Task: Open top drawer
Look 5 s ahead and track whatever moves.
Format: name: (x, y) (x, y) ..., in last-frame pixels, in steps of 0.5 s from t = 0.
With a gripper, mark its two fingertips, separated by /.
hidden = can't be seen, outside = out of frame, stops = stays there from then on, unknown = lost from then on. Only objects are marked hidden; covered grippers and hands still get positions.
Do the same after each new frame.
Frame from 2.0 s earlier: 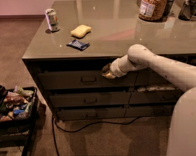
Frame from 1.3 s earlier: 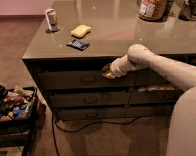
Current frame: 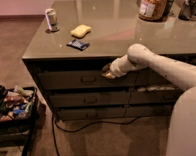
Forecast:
robot gripper: (102, 74)/(103, 70) (102, 74)/(103, 70) (102, 74)/(103, 70) (102, 75)/(103, 71) (102, 75)/(103, 71) (102, 84)/(103, 69) (104, 90)/(106, 62) (103, 89)/(107, 62) (103, 90)/(109, 63) (102, 92)/(109, 64) (101, 94)/(108, 66)

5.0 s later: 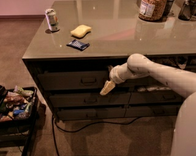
grey drawer with metal handle: (88, 77) (87, 77) (87, 77) (87, 78) (87, 79) (87, 80) (87, 83) (87, 83) (87, 83) (87, 81) (87, 81)
robot gripper: (101, 94)/(108, 66) (101, 90)/(107, 68) (100, 86)/(106, 69) (101, 85)/(105, 71) (101, 83)/(104, 73) (101, 84)/(103, 75) (101, 88)/(103, 79) (101, 88)/(103, 79) (101, 88)/(103, 79) (101, 87)/(104, 76) (100, 90)/(104, 74)

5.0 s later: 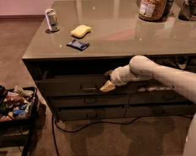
grey drawer with metal handle: (87, 81) (87, 83) (87, 85) (87, 88) (87, 90) (87, 90) (87, 92) (87, 94) stops
robot gripper: (100, 90)/(104, 74) (101, 92)/(105, 77) (102, 95)/(106, 81) (102, 98)/(107, 84) (101, 103)/(108, 89) (101, 105)/(109, 90) (101, 109)/(109, 93) (103, 114)/(110, 96) (104, 121)/(114, 93) (104, 122)/(114, 91) (105, 123)/(114, 91)

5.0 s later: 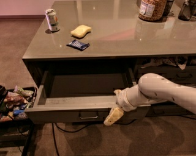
robot gripper: (105, 123)/(114, 91) (106, 123)/(116, 86) (107, 122)/(117, 81) (108, 122)/(119, 78) (112, 122)/(123, 77) (112, 117)/(124, 75) (113, 113)/(126, 74) (113, 105)/(120, 81) (115, 98)/(117, 88) (115, 94)/(116, 91) (115, 93)/(115, 91)

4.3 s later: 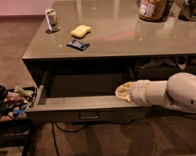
grey drawer with metal handle: (87, 94) (87, 94) (87, 94) (87, 94) (87, 94) (87, 95) (87, 96) (87, 97) (87, 99) (87, 100) (87, 102)
robot gripper: (115, 94)/(116, 91) (115, 94)/(115, 91) (114, 93)/(115, 91) (114, 93)/(115, 91) (114, 95)/(115, 93) (115, 97)/(115, 95) (115, 99)/(116, 97) (115, 102)/(116, 100) (117, 107)/(118, 104) (120, 113)/(120, 110) (120, 118)/(120, 116)

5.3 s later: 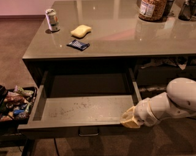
robot gripper: (120, 122)/(121, 120) (121, 125)/(121, 123) (121, 128)/(122, 126) (118, 112)/(118, 110) (116, 104)/(116, 102) (115, 104)/(115, 101) (115, 107)/(116, 105) (116, 112)/(117, 109) (115, 116)/(116, 114) (116, 117)/(117, 115) (117, 119)/(117, 117)

